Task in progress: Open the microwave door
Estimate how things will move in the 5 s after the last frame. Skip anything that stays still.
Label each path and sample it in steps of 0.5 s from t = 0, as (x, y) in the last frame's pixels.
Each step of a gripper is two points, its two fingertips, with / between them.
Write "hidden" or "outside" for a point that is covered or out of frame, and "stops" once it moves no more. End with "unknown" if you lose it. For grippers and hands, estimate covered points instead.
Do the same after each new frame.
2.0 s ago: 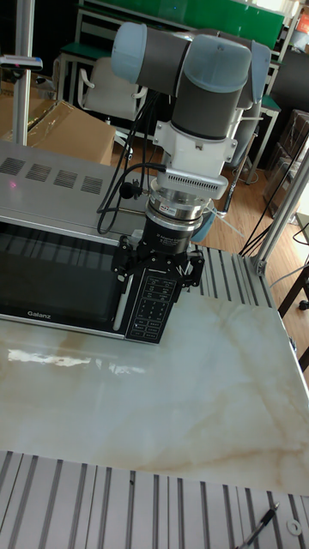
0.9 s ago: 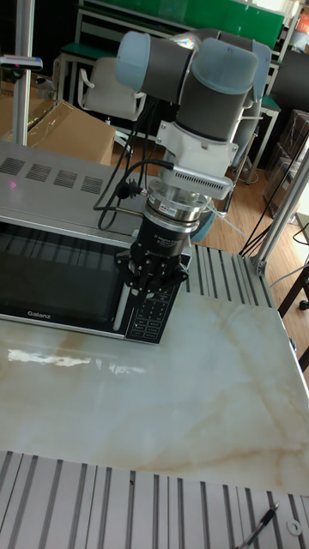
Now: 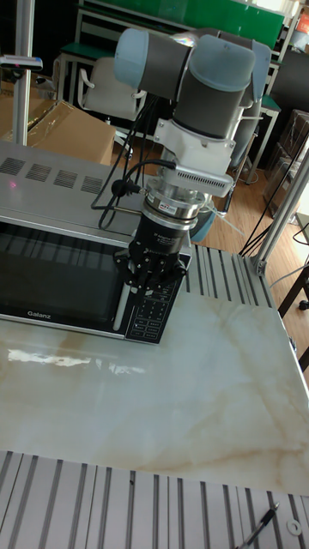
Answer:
black two-finger gripper: (135, 305)/(140, 306) (140, 306)/(145, 307) (144, 307)/(150, 308) (147, 303)/(152, 304) (149, 295)/(154, 296) (150, 288)/(155, 288) (148, 287)/(159, 289) (146, 287)/(162, 290) (143, 287)/(162, 290) (139, 286)/(161, 290) (135, 286)/(159, 289)

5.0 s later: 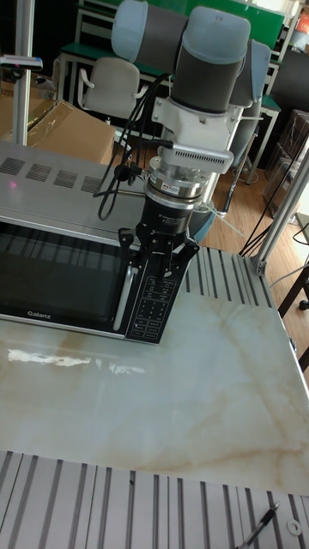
black two-finger gripper: (135, 286)/(159, 289) (129, 283)/(153, 288) (124, 281)/(147, 286) (120, 280)/(143, 285) (119, 280)/(142, 285) (119, 280)/(141, 285) (118, 280)/(141, 285) (119, 280)/(140, 285) (119, 280)/(139, 285) (120, 281)/(139, 286) (121, 281)/(137, 286)

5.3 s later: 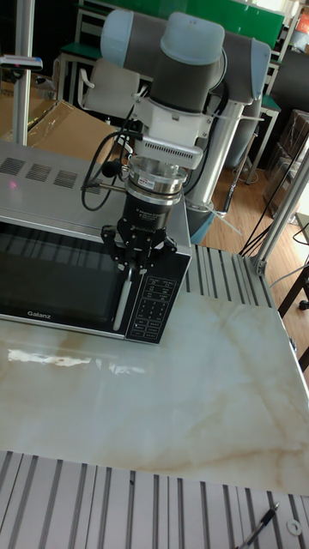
black microwave door with silver handle: (63, 282) (63, 285) stops
black two-finger gripper: (122, 282)/(136, 286) (121, 287)/(135, 291) (120, 293)/(134, 296) (120, 294)/(135, 297) (123, 285)/(139, 289) (126, 277)/(143, 280) (135, 265)/(145, 267) (137, 255)/(142, 256) (130, 248)/(135, 249) (124, 242)/(129, 242) (121, 239)/(126, 240)

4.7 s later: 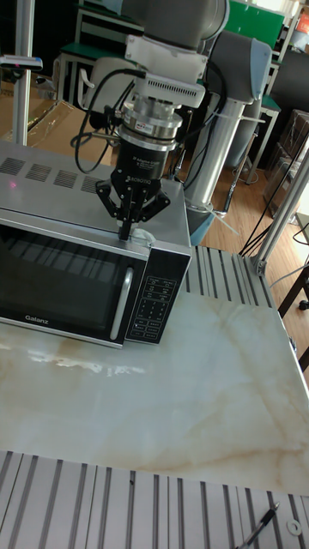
black microwave door with silver handle: (63, 287) (63, 287) (62, 291) (61, 296) (60, 298) (60, 298) (59, 302) (57, 306) (55, 310) (52, 315) (49, 319)
black two-finger gripper: (121, 239)/(126, 240) (121, 239)/(126, 240) (125, 250)/(130, 251) (128, 261)/(133, 262) (135, 269)/(140, 271) (146, 274)/(152, 276) (135, 281)/(141, 282) (124, 287)/(130, 289) (114, 293)/(119, 294) (104, 298)/(110, 299) (100, 301)/(106, 302)

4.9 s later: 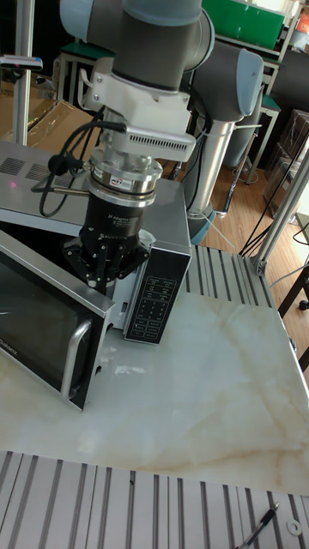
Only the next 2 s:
black two-finger gripper: (97, 302)/(102, 303) (113, 295)/(119, 297) (128, 286)/(134, 287) (142, 273)/(148, 274) (155, 260)/(161, 261)

